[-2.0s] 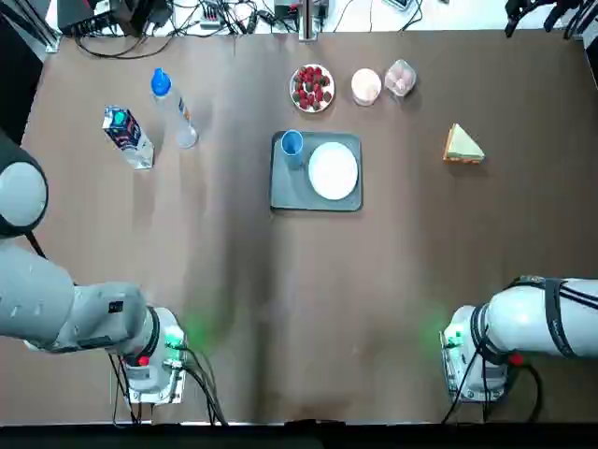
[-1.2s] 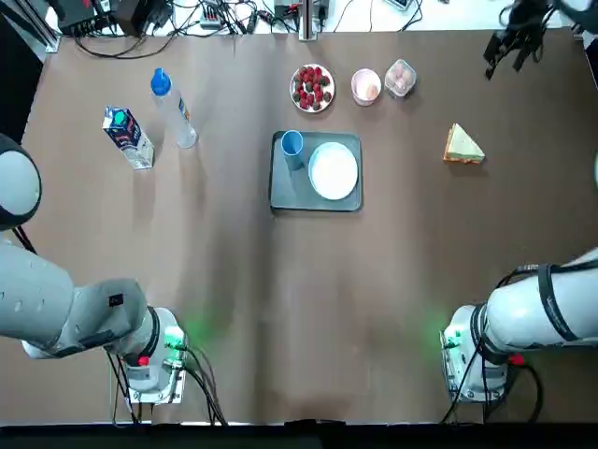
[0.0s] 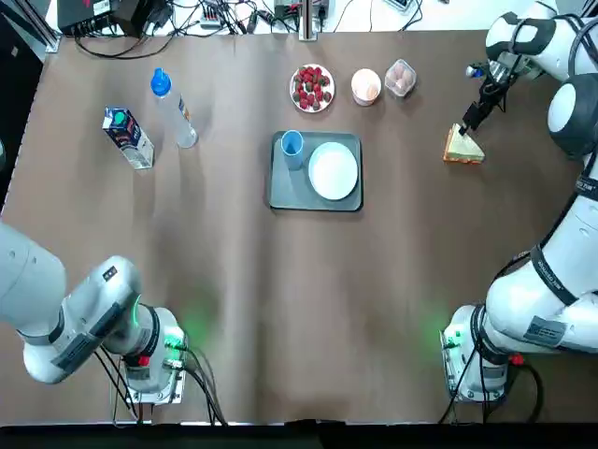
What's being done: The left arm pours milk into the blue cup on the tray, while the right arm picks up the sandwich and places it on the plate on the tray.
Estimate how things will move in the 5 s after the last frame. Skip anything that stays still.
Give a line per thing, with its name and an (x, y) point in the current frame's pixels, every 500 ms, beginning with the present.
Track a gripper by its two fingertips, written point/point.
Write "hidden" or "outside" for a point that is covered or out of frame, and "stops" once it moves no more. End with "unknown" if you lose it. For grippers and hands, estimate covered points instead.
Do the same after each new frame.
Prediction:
triangular sandwich: (462, 147) (463, 147) (463, 145) (407, 134) (356, 129) (339, 153) (334, 156) stops
left gripper: outside (48, 77)/(44, 54) (63, 115)/(61, 91) (85, 134)/(84, 109) (105, 150)/(106, 124) (112, 150)/(113, 118) (120, 152)/(122, 123) (126, 157)/(129, 129) (128, 161)/(131, 132) (131, 165)/(133, 135) (136, 163)/(137, 135)
right gripper: (462, 134)/(474, 129) (456, 143)/(465, 136) (459, 139)/(463, 135) (404, 126)/(410, 122) (354, 118)/(361, 115) (337, 142)/(344, 139) (333, 144)/(344, 143) (333, 141)/(350, 146) (383, 100)/(405, 99) (432, 59)/(460, 53) (464, 30)/(497, 21)

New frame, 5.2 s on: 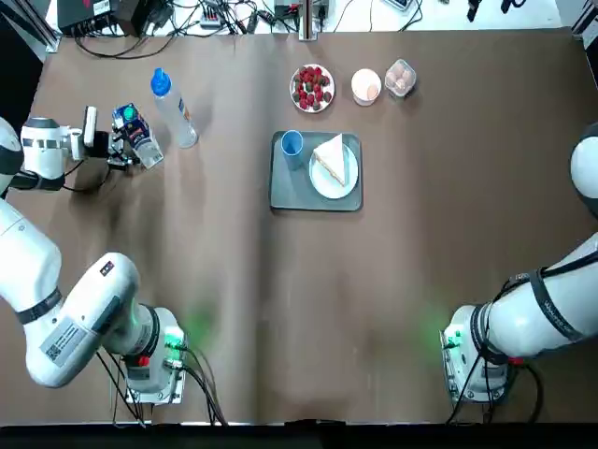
blue and white milk carton: (138, 137) (138, 137) (139, 139) (141, 140) (142, 138) (141, 122) (105, 70) (129, 40) (199, 51) (243, 67) (262, 77)
left gripper: (139, 161)/(139, 134) (139, 163)/(138, 134) (140, 164)/(140, 136) (144, 163)/(144, 137) (151, 157)/(149, 136) (151, 137)/(148, 117) (119, 91)/(116, 67) (128, 62)/(137, 40) (187, 72)/(198, 53) (230, 83)/(234, 63) (252, 94)/(255, 72)
right gripper: (471, 22)/(505, 12) (478, 31)/(513, 24) (485, 29)/(520, 24) stops

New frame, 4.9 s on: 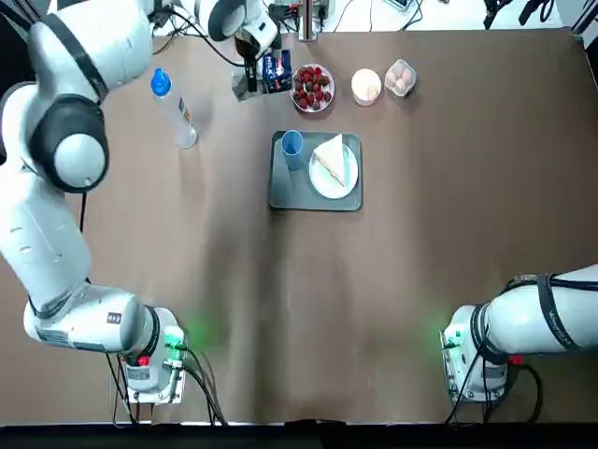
blue and white milk carton: (262, 75) (264, 94) (269, 109) (272, 117) (271, 119) (266, 114) (260, 105) (231, 67) (173, 34) (111, 38) (94, 67)
left gripper: (252, 92)/(254, 70) (253, 108)/(259, 87) (256, 119)/(265, 99) (258, 125)/(268, 105) (257, 127)/(268, 107) (252, 122)/(263, 102) (247, 113)/(257, 93) (217, 79)/(221, 58) (164, 51)/(175, 32) (106, 55)/(116, 33) (96, 86)/(103, 63)

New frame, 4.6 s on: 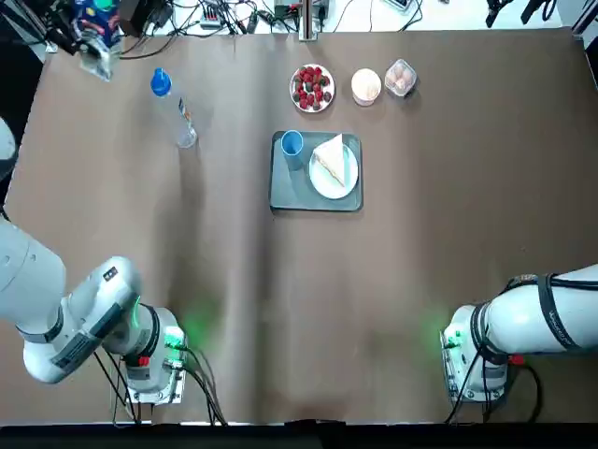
blue and white milk carton: (98, 39) (93, 73) (90, 106) (106, 131) (120, 146) stops
left gripper: (94, 56)/(104, 34) (97, 93)/(102, 71) (101, 128)/(103, 106) (116, 150)/(117, 128) (128, 163)/(130, 141) (128, 169)/(132, 139) (123, 170)/(127, 138) (88, 126)/(93, 93) (103, 84)/(113, 54) (131, 51)/(146, 23) (152, 32)/(168, 8)

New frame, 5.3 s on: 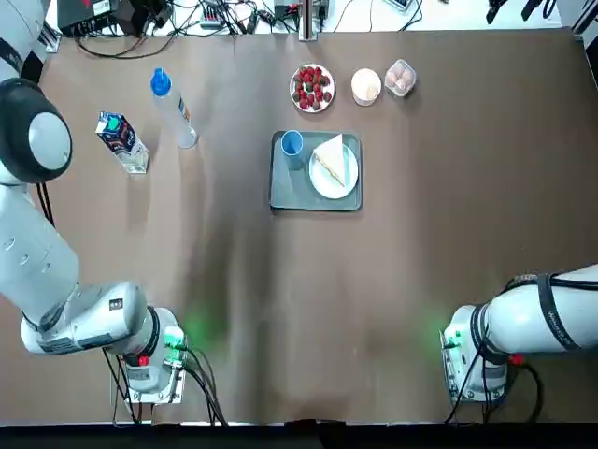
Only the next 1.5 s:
left gripper: (160, 24)/(176, 2) outside outside (86, 28)/(116, 23)

